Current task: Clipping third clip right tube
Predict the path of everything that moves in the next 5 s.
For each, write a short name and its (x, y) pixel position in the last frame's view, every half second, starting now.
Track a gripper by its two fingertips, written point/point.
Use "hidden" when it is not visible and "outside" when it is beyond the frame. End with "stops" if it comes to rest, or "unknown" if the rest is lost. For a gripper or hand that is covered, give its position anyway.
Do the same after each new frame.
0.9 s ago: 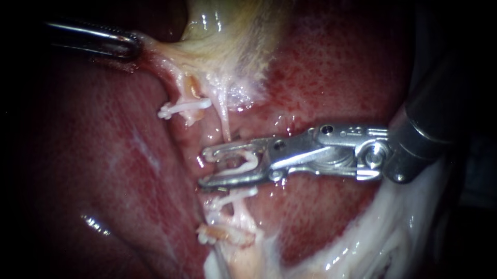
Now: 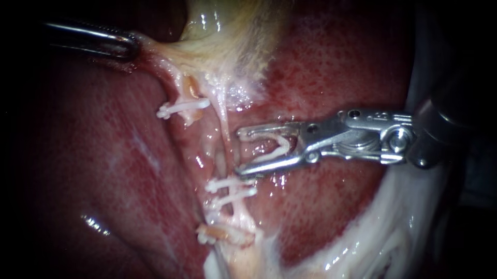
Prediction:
white surgical clip: (266, 146) (239, 146) (234, 144) (235, 141) (236, 139) (248, 147) (264, 157) (281, 157) (285, 155) (259, 157) (237, 164)
right gripper: (238, 133)/(236, 172) (214, 132)/(208, 168) (209, 131)/(203, 165) (208, 129)/(204, 161) (208, 128)/(204, 158) (221, 137)/(219, 168) (239, 147)/(236, 180) (255, 146)/(256, 182) (257, 143)/(260, 179) (232, 144)/(232, 181) (206, 153)/(207, 190)

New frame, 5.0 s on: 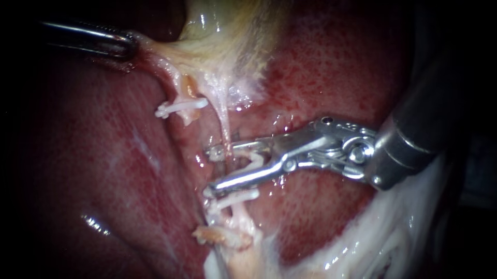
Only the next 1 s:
white surgical clip: (237, 164) (236, 143) (228, 141)
right gripper: (206, 153)/(207, 190) (202, 133)/(212, 168) (192, 131)/(201, 163)

